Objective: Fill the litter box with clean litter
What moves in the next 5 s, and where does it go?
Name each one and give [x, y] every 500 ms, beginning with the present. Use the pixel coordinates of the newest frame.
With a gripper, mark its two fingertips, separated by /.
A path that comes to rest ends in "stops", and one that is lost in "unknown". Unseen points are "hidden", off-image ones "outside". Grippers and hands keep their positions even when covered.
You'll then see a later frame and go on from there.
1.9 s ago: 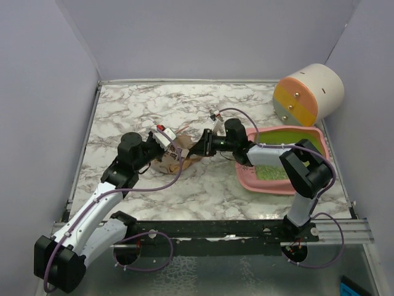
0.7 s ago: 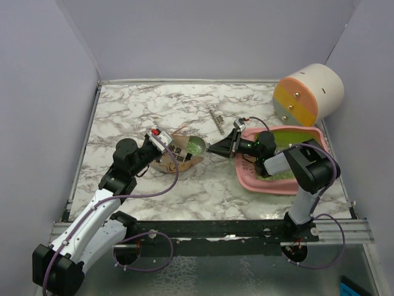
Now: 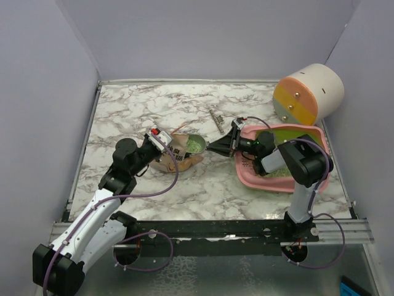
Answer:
grey metal scoop: [197, 145] [203, 140] [212, 141] [227, 146] [250, 146] [284, 151] [309, 155] [316, 149] [337, 141] hidden [311, 138]
portion of green litter pellets: [193, 146] [197, 141] [206, 140] [222, 145] [245, 144] [279, 148] [305, 153] [310, 146] [317, 143] [293, 153] [286, 155]
robot's left gripper: [169, 136]/[170, 137] [169, 135]/[169, 136] [168, 135]/[169, 135] [167, 133]/[170, 136] [155, 125]/[173, 138] [150, 123]/[169, 135] [151, 123]/[170, 135] [153, 124]/[172, 137] [155, 125]/[173, 138] stops
robot's right gripper: [209, 146]/[208, 148] [215, 141]/[216, 141] [228, 142]/[229, 143] [242, 149]/[244, 151] [263, 152]/[265, 154] [298, 158]/[301, 161] [324, 167]/[327, 170] [325, 156]/[330, 159] [341, 148]/[348, 150] [334, 148]/[341, 149] [318, 148]/[324, 147]

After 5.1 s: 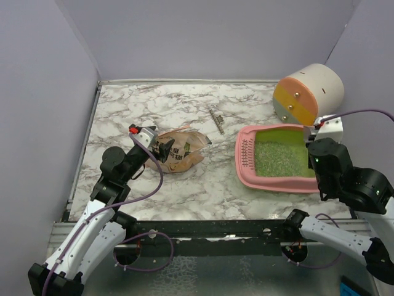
grey metal scoop: [311, 138] [246, 101] [228, 70] [200, 96] [182, 112] stops
robot's left gripper: [157, 126]/[174, 139] [156, 126]/[174, 139] [152, 125]/[169, 136] [146, 123]/[165, 134] [147, 124]/[167, 136] [152, 125]/[171, 139] [146, 126]/[167, 139] [137, 130]/[160, 143] [140, 128]/[162, 141] [145, 127]/[166, 140] [158, 135]/[158, 135]
robot's right gripper: [314, 145]/[321, 145] [246, 100]/[251, 99] [231, 71]/[235, 71] [189, 99]/[190, 98] [190, 109]/[192, 110] [190, 114]/[195, 115] [197, 100]/[203, 99] [214, 123]/[220, 121] [207, 138]/[212, 134] [199, 139]/[202, 136] [199, 142]/[200, 141]

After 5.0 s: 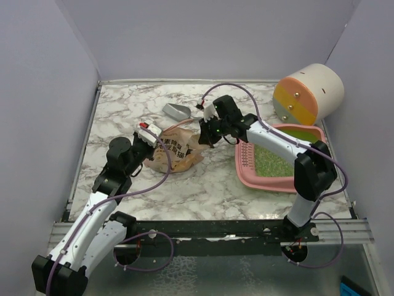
tan cat litter bag: [177, 150] [181, 153] [180, 158] [180, 158] [180, 157] [183, 156] [189, 156] [188, 157] [190, 157] [190, 161] [188, 163]
robot's left gripper: [158, 134]/[158, 135] [155, 140]/[155, 141] [154, 147]/[154, 148] [154, 147]/[154, 147] [157, 143]/[157, 144] [157, 143]/[158, 143] [167, 147]/[170, 151] [158, 153]/[174, 168] [173, 154]/[173, 154] [174, 163]/[175, 164] [169, 162]/[169, 162]
robot's right gripper: [199, 142]/[200, 142] [208, 133]/[209, 132] [214, 155]/[224, 139] [207, 154]/[214, 135] [205, 156]/[205, 144] [212, 141]/[212, 141] [217, 141]/[217, 141] [217, 141]/[217, 141] [218, 140]/[218, 140] [228, 137]/[228, 137] [230, 135]/[230, 134]

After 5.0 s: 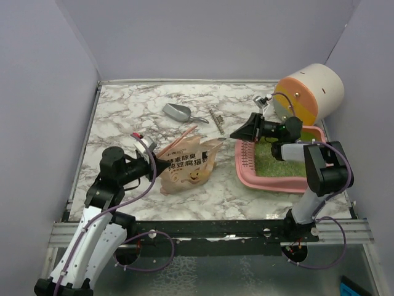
tan cat litter bag: [188, 163] [184, 163] [183, 163] [182, 162] [183, 149] [182, 148] [182, 147] [183, 149] [185, 151] [184, 148] [184, 148]
robot's left gripper: [170, 162]/[170, 162] [165, 161]/[165, 161] [164, 161]/[165, 161] [164, 159]/[164, 159] [165, 139]/[165, 139] [142, 129]/[152, 133] [172, 115]/[172, 115] [174, 126]/[174, 126] [172, 135]/[172, 135] [178, 124]/[179, 125] [205, 147]/[206, 150]
robot's right gripper: [230, 135]/[230, 135] [218, 141]/[217, 133] [214, 149]/[211, 140] [206, 147]/[206, 146] [210, 142]/[210, 142] [211, 142]/[211, 141] [212, 142]/[212, 142] [213, 142]/[213, 142] [213, 143]/[213, 143] [213, 142]/[213, 142] [212, 140]/[217, 138]

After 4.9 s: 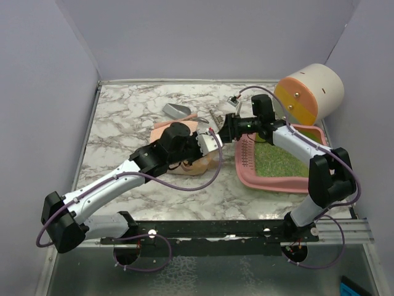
robot's left gripper: [206, 146]/[207, 148] [198, 145]/[199, 148] [200, 158]/[201, 162] [199, 150]/[200, 160] [200, 133]/[203, 144] [205, 139]/[207, 150] [202, 140]/[204, 150] [202, 138]/[205, 150] [205, 143]/[207, 156] [195, 148]/[195, 164] [194, 146]/[193, 161]
robot's right gripper: [211, 141]/[216, 139] [220, 129]/[229, 126] [230, 129]/[241, 127] [233, 128]/[244, 125] [235, 127]/[245, 124] [235, 127]/[245, 125] [225, 144]/[229, 140] [222, 144]/[223, 139] [217, 143]/[217, 143] [217, 143]/[217, 143] [221, 154]/[221, 154]

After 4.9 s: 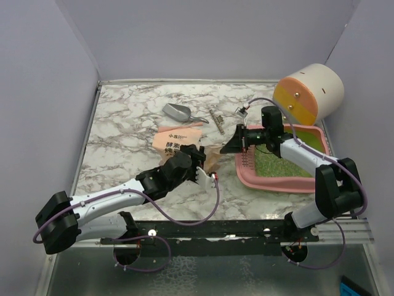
robot's left gripper: [195, 146]/[193, 161] [196, 134]/[194, 151] [199, 140]/[196, 160] [193, 147]/[191, 166] [188, 154]/[188, 157] [186, 151]/[186, 151] [184, 148]/[184, 148] [185, 146]/[185, 146] [206, 139]/[207, 144] [204, 142]/[204, 150] [206, 139]/[206, 148]
robot's right gripper: [220, 151]/[220, 151] [224, 158]/[224, 158] [223, 157]/[223, 157] [223, 157]/[223, 156] [222, 159]/[224, 154] [220, 148]/[222, 144] [219, 141]/[220, 140] [221, 138]/[222, 137] [222, 138]/[223, 138] stops

